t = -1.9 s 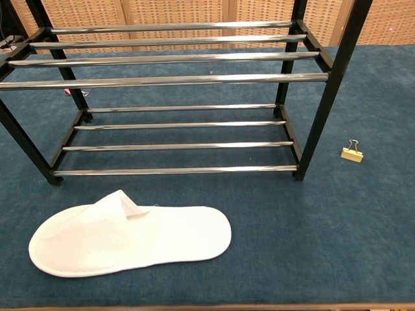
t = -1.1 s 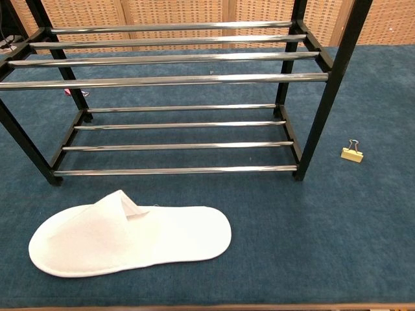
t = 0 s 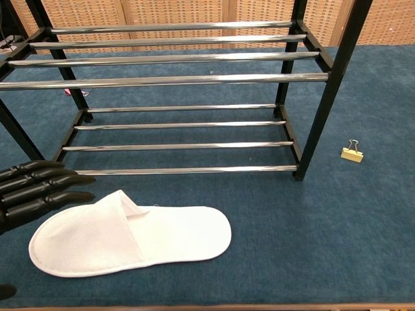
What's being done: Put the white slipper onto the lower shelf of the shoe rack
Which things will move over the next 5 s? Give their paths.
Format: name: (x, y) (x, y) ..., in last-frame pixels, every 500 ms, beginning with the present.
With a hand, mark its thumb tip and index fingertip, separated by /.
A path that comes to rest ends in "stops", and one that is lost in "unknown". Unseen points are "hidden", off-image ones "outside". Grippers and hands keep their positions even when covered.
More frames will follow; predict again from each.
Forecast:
white slipper: (128, 237) (128, 237) (141, 246) (128, 277) stops
silver and black robot hand: (16, 290)/(94, 196) (59, 288)/(133, 203) (67, 267)/(134, 187) (83, 240)/(144, 166) (77, 236)/(138, 156) (70, 259)/(139, 166) (80, 297)/(166, 194) (113, 296)/(197, 197) (122, 285)/(195, 187) (125, 276)/(188, 177) (131, 276)/(194, 176)

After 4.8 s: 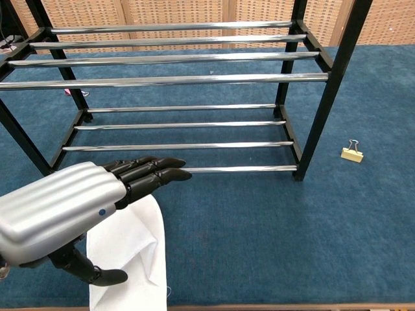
white slipper: (127, 276) (127, 276) (127, 275) (125, 273) (121, 269) (121, 267) (110, 266) (99, 258) (102, 234) (114, 215) (128, 201)
silver and black robot hand: (127, 277)/(191, 175) (135, 276)/(197, 178) (136, 272)/(195, 177) (136, 255)/(173, 200) (132, 239)/(141, 231) (130, 237)/(138, 231) (121, 235)/(131, 229) (112, 224)/(123, 218) (118, 197)/(129, 192) (131, 173)/(139, 170) (138, 160)/(145, 158)

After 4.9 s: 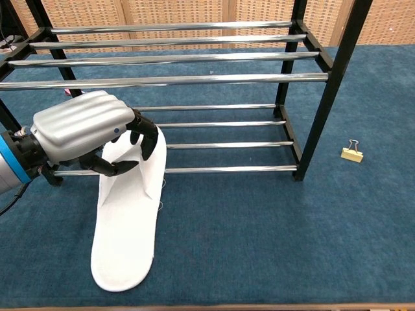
white slipper: (128, 203) (127, 185) (131, 175) (134, 171) (133, 164) (132, 156) stops
silver and black robot hand: (138, 163)/(145, 160) (138, 144)/(144, 142) (142, 134)/(148, 133) (146, 132)/(151, 132) (146, 126)/(151, 126) (146, 119)/(151, 119) (147, 121)/(154, 118) (140, 140)/(161, 115) (144, 149)/(169, 119) (155, 163)/(183, 133) (160, 190)/(195, 157)

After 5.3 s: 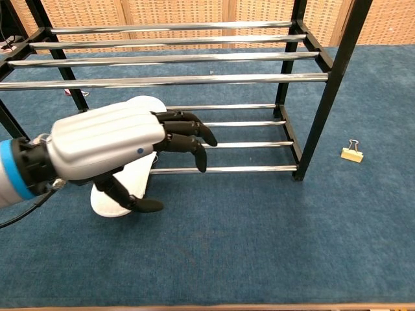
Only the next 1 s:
silver and black robot hand: (163, 206)/(202, 172) (72, 231)/(116, 188) outside

